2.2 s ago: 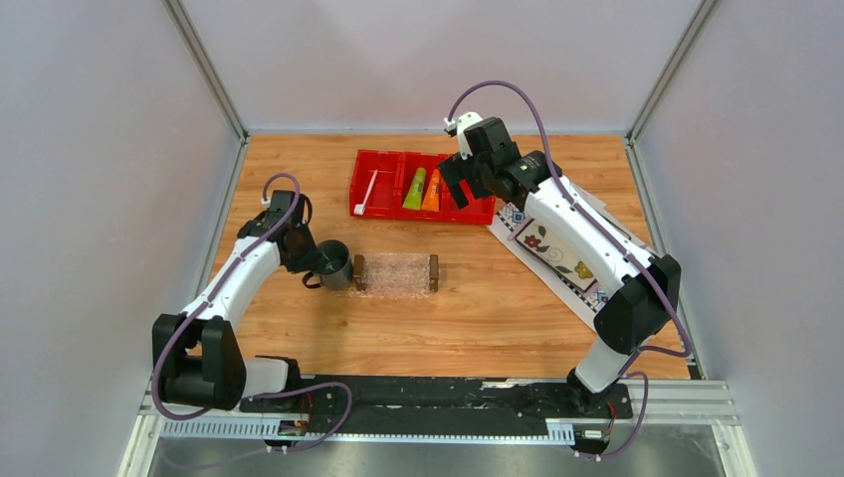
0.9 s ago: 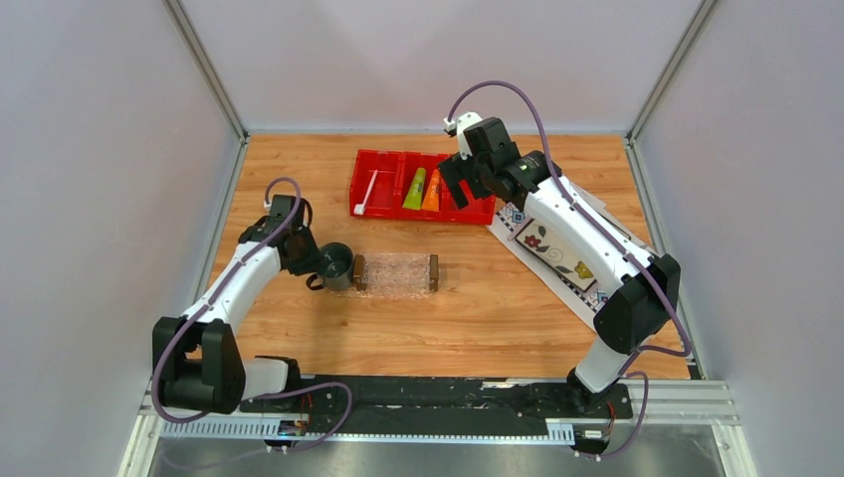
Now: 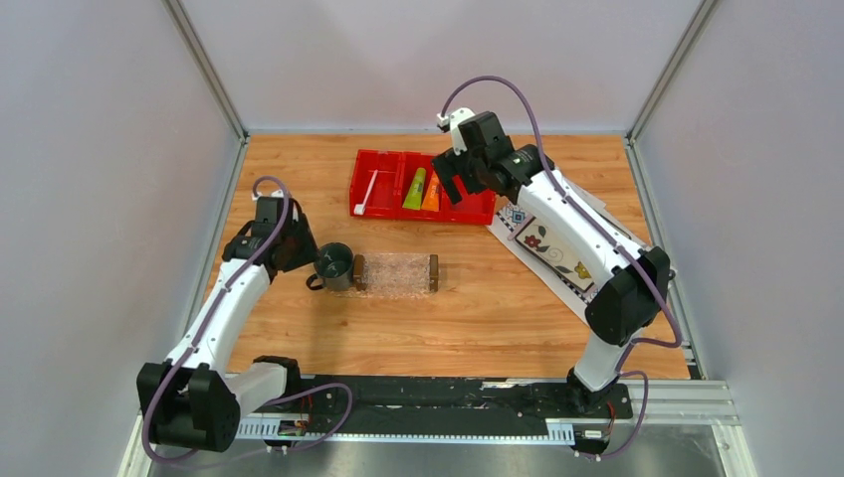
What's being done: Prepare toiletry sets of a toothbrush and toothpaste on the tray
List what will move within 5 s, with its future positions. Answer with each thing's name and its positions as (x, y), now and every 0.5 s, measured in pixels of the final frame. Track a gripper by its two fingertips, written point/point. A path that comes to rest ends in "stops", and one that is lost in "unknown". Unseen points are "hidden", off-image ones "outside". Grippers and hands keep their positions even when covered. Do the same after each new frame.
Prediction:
robot's left gripper: (303, 259)/(317, 254) (293, 243)/(313, 243) (285, 244)/(315, 257) (287, 249)/(316, 265) (285, 248)/(315, 264) (286, 246)/(316, 262) (289, 246)/(318, 261) stops
robot's right gripper: (452, 190)/(486, 170) (434, 183)/(466, 164) (413, 172)/(439, 160) (413, 188)/(436, 179) (413, 189)/(434, 184) stops

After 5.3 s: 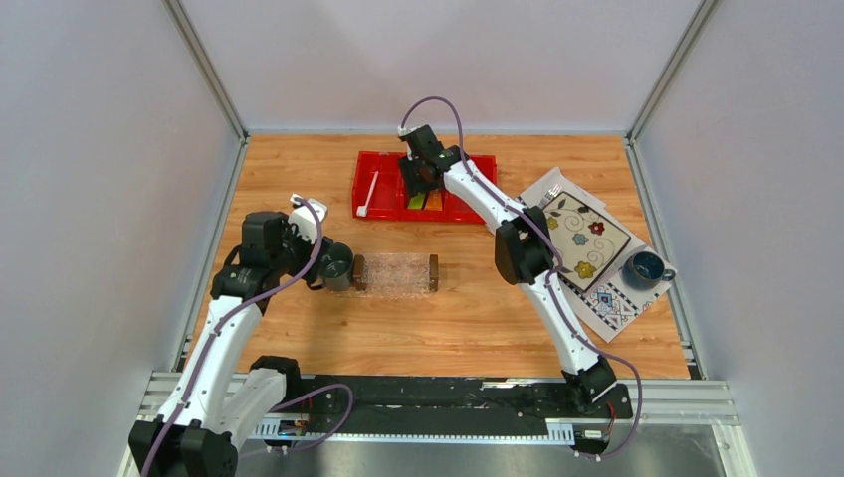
red divided bin: (425, 187) (426, 188) (429, 188) (435, 186) (436, 185) stops
green toothpaste tube: (418, 190) (419, 191) (421, 192) (428, 190) (430, 188) (430, 190) (430, 191) (432, 190) (437, 186) (441, 177) (434, 188)
orange toothpaste tube: (435, 191) (436, 192) (437, 192) (444, 189) (446, 187) stops
white toothbrush: (369, 195) (369, 198) (371, 200) (381, 204) (384, 204) (382, 205) (382, 206) (385, 207) stops
robot's left gripper: (293, 245)/(321, 259) (293, 245)/(321, 260) (294, 246)/(321, 260) (295, 246)/(322, 260) (295, 246)/(322, 261) (294, 245)/(321, 260) (294, 245)/(321, 260) (294, 245)/(321, 260) (294, 244)/(321, 259) (293, 241)/(320, 256) (304, 202)/(330, 225)
robot's right gripper: (413, 194)/(428, 189) (416, 194)/(425, 191) (420, 192)/(427, 190) (429, 186)/(433, 185) (431, 185)/(433, 184) (426, 193)/(441, 189) (430, 193)/(438, 190) (433, 191)/(438, 189) (437, 187)/(441, 186) (439, 166)/(443, 165) (427, 164)/(430, 162)

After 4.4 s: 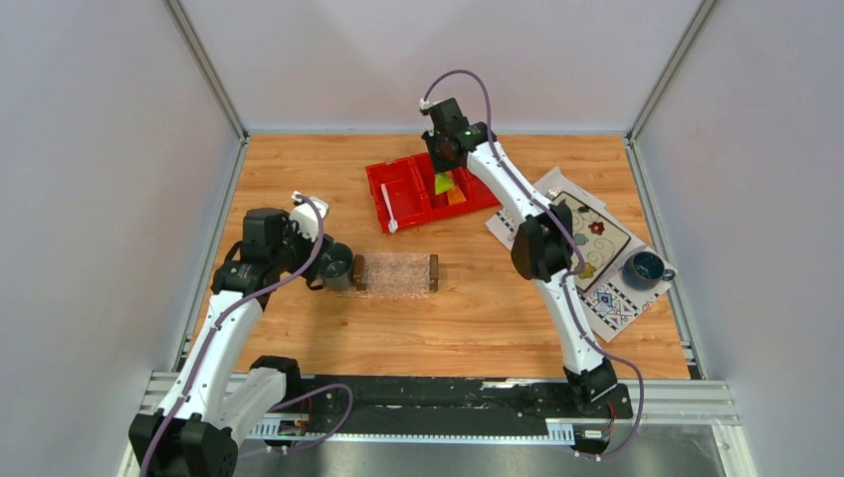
green toothpaste tube: (442, 175) (435, 186) (431, 214) (430, 234) (429, 254) (425, 258) (419, 257) (410, 245) (415, 243) stops
robot's left gripper: (293, 243)/(320, 258) (303, 208)/(329, 229) (336, 193)/(355, 226) (383, 213)/(387, 253) (401, 224)/(400, 262) (412, 240)/(412, 253) (398, 248)/(399, 261) (397, 244)/(399, 256) (412, 262)/(408, 273) stops
robot's right gripper: (439, 168)/(443, 167) (429, 161)/(432, 159) (425, 221)/(427, 220) (420, 244)/(421, 243) (419, 250)/(420, 248) (420, 251)/(421, 249) (430, 247)/(437, 226) (456, 228)/(468, 189) (445, 237)/(447, 193) (429, 253)/(425, 210) (423, 244)/(421, 225)

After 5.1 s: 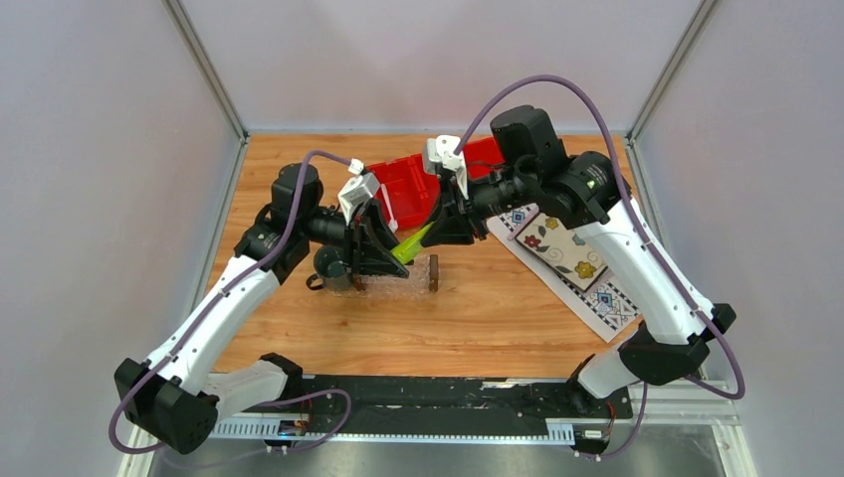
robot's left gripper: (413, 264)/(410, 273) (404, 252)/(403, 272) (361, 234)/(371, 259) (322, 245)/(338, 267) (315, 257)/(332, 278) stops
robot's right gripper: (422, 241)/(421, 234) (424, 236)/(424, 234) (421, 223)/(422, 221) (417, 230)/(418, 228) (421, 236)/(421, 234) (422, 240)/(423, 238) (420, 244)/(421, 242) (418, 247)/(419, 245) stops

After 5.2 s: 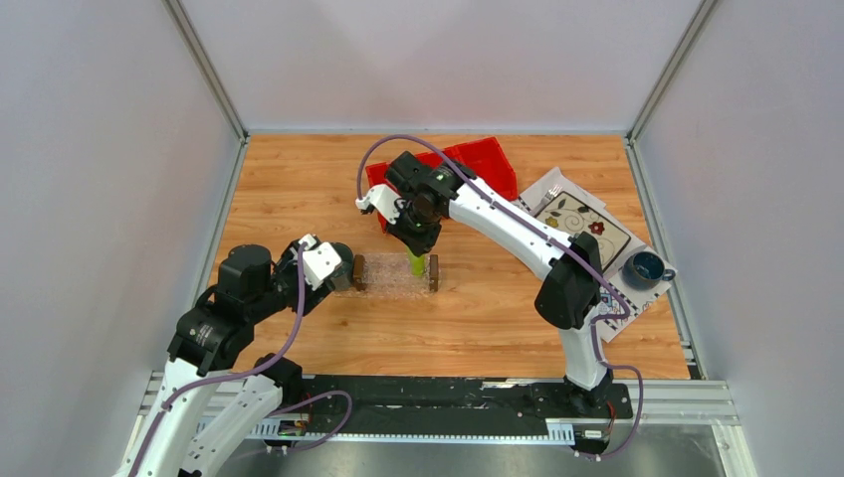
robot's right gripper: (418, 254)/(419, 252) (418, 253)/(418, 251) (417, 255)/(417, 253) (417, 257)/(418, 255) (417, 258)/(418, 256) (417, 258)/(418, 256) (417, 257)/(417, 255) (416, 257)/(417, 255) (418, 261)/(421, 253) (419, 259)/(426, 242) (426, 231)/(441, 204)

